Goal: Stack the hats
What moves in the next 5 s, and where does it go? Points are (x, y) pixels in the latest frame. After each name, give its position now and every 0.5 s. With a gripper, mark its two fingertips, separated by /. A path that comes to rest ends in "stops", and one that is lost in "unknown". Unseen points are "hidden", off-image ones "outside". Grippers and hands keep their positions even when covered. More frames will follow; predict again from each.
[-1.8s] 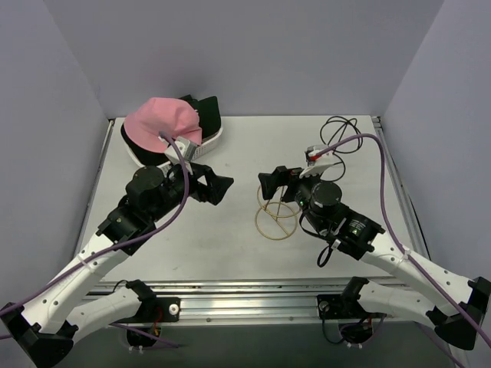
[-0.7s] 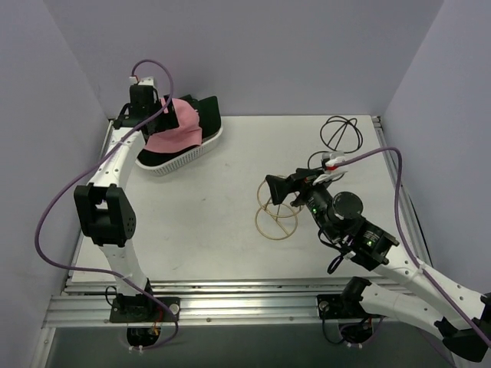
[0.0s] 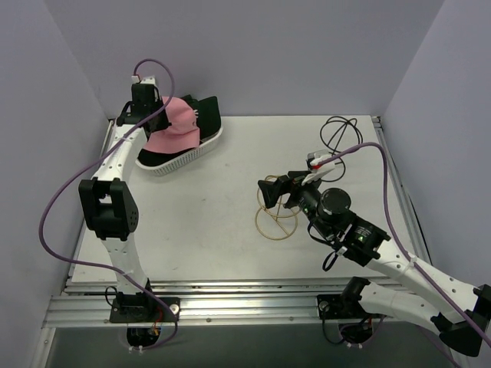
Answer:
pink bucket hat: (165, 124) (166, 114) (214, 138) (249, 157) (273, 183) (277, 202) (278, 208) stops
robot's left gripper: (164, 122)/(165, 122) (162, 107)/(162, 107) (209, 129)/(209, 130) (239, 155)/(240, 156) (270, 172)/(271, 172) (269, 200)/(269, 200) (258, 195)/(267, 202) (238, 186)/(252, 194) (217, 186)/(236, 192) (213, 185)/(233, 190) (228, 187)/(246, 191)
robot's right gripper: (260, 180)/(287, 171) (258, 180)/(285, 171) (254, 172)/(280, 160) (295, 177)/(321, 166) (307, 186)/(334, 176) (302, 190)/(329, 181) (281, 186)/(308, 179) (272, 182)/(296, 177) (266, 187)/(289, 180) (262, 178)/(287, 171) (273, 169)/(300, 162)

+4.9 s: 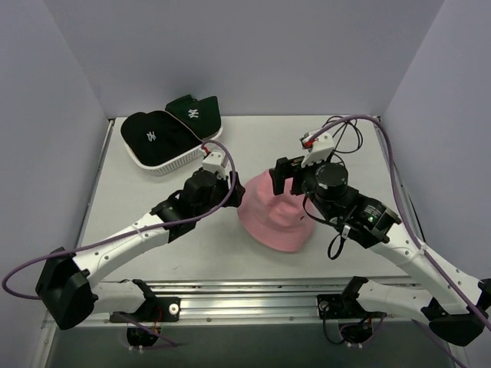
black baseball cap: (156, 139) (156, 139) (156, 139) (156, 139) (156, 139) (156, 139) (156, 139) (156, 137) (171, 143) (187, 155) (211, 187)
robot's left gripper: (226, 184)/(244, 188) (229, 195)/(246, 197) (184, 137)/(203, 132) (167, 139)/(184, 134) (147, 139)/(165, 133) (151, 153)/(162, 149) (156, 153)/(156, 153) (154, 142)/(154, 142) (165, 125)/(165, 125) (183, 133)/(183, 133) (206, 169)/(206, 169)
robot's right gripper: (271, 169)/(298, 161) (280, 177)/(306, 169) (277, 186)/(302, 179) (276, 188)/(300, 179) (275, 190)/(299, 180) (274, 190)/(298, 181) (274, 191)/(298, 181) (275, 190)/(299, 180) (272, 185)/(296, 176) (264, 170)/(288, 161) (262, 171)/(284, 157)

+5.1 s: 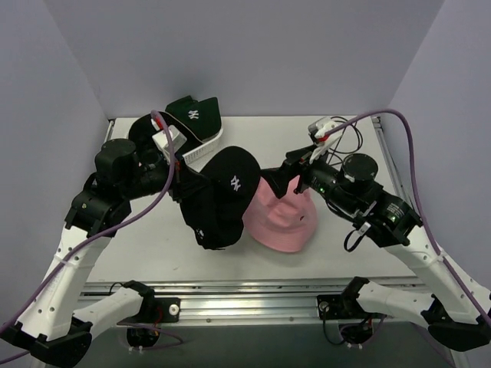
black baseball cap: (220, 198) (217, 210) (218, 210) (218, 196) (233, 147) (305, 100) (337, 108) (349, 126) (351, 142) (350, 147) (349, 147)
robot's left gripper: (210, 178)/(210, 178) (209, 197)/(209, 197) (211, 198)/(211, 198) (210, 191)/(210, 191) (176, 149)/(200, 158) (186, 185)/(211, 186) (191, 193)/(216, 194) (188, 193)/(214, 196) stops
robot's right gripper: (261, 168)/(283, 153) (245, 176)/(259, 162) (243, 186)/(250, 170) (246, 182)/(247, 182) (250, 139)/(250, 139) (332, 102)/(332, 102) (362, 111)/(362, 111) (373, 131)/(373, 131) (372, 158)/(372, 158) (370, 161)/(370, 161) (369, 163)/(369, 163)

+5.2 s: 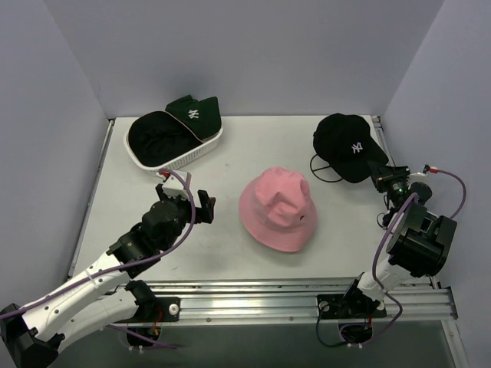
robot's left gripper: (188, 192)/(215, 197) (188, 193)/(215, 197) (189, 193)/(215, 198) (188, 193)/(215, 198) (191, 179)/(220, 182) (161, 138)/(188, 130) (173, 129)/(194, 125) (183, 128)/(199, 126) (186, 138)/(201, 136) (190, 140)/(192, 140) (187, 130)/(187, 130)
robot's right gripper: (368, 164)/(368, 164) (365, 167)/(365, 167) (363, 170)/(362, 173) (377, 166)/(376, 176) (364, 150)/(371, 158) (299, 159)/(312, 158) (311, 174)/(324, 169) (315, 178)/(328, 173) stops

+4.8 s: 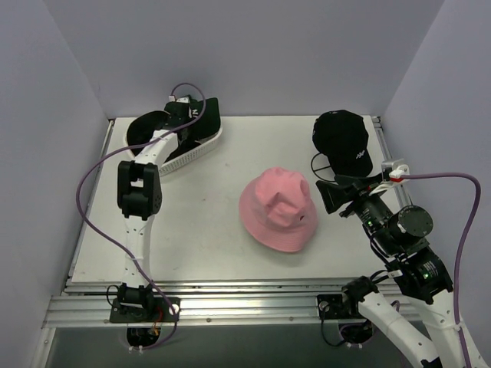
beige bucket hat with black lining: (163, 139) (162, 140) (162, 140) (162, 140) (161, 139) (161, 139) (158, 137) (155, 134) (159, 131) (184, 136) (206, 173)
robot's left gripper: (190, 138)/(190, 138) (179, 109)/(179, 109) (179, 125)/(188, 123) (185, 138)/(194, 135) (182, 133)/(192, 130) (187, 132)/(189, 131) (185, 132)/(185, 132) (174, 113)/(174, 113) (168, 106)/(168, 106) (182, 98)/(182, 98) (205, 136)/(205, 136)
robot's right gripper: (318, 178)/(331, 174) (317, 178)/(330, 173) (316, 178)/(330, 173) (316, 178)/(330, 174) (315, 178)/(330, 174) (315, 178)/(329, 174) (315, 178)/(329, 174) (311, 178)/(325, 173) (295, 174)/(309, 169) (282, 157)/(298, 144) (249, 170)/(261, 155)

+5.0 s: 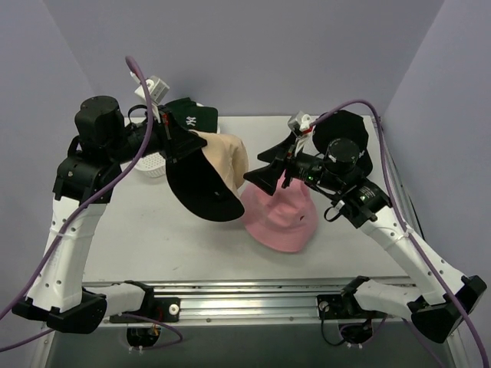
beige bucket hat with black lining: (208, 176) (202, 174) (206, 166) (252, 124) (297, 138) (305, 143) (306, 149) (301, 167) (293, 184) (290, 198) (291, 197)
robot's left gripper: (206, 139)/(206, 139) (206, 143)/(206, 143) (204, 144)/(204, 144) (220, 118)/(220, 118) (263, 143)/(263, 143) (275, 147)/(275, 147) (275, 154)/(275, 154) (269, 173)/(269, 173) (265, 193)/(265, 193) (263, 206)/(263, 206) (259, 199)/(263, 204)
robot's right gripper: (246, 171)/(257, 155) (229, 169)/(239, 158) (237, 151)/(237, 151) (273, 109)/(273, 109) (305, 117)/(305, 117) (317, 121)/(317, 121) (316, 130)/(316, 130) (310, 152)/(310, 152) (303, 172)/(306, 170) (309, 176)/(323, 173) (304, 180)/(318, 178)

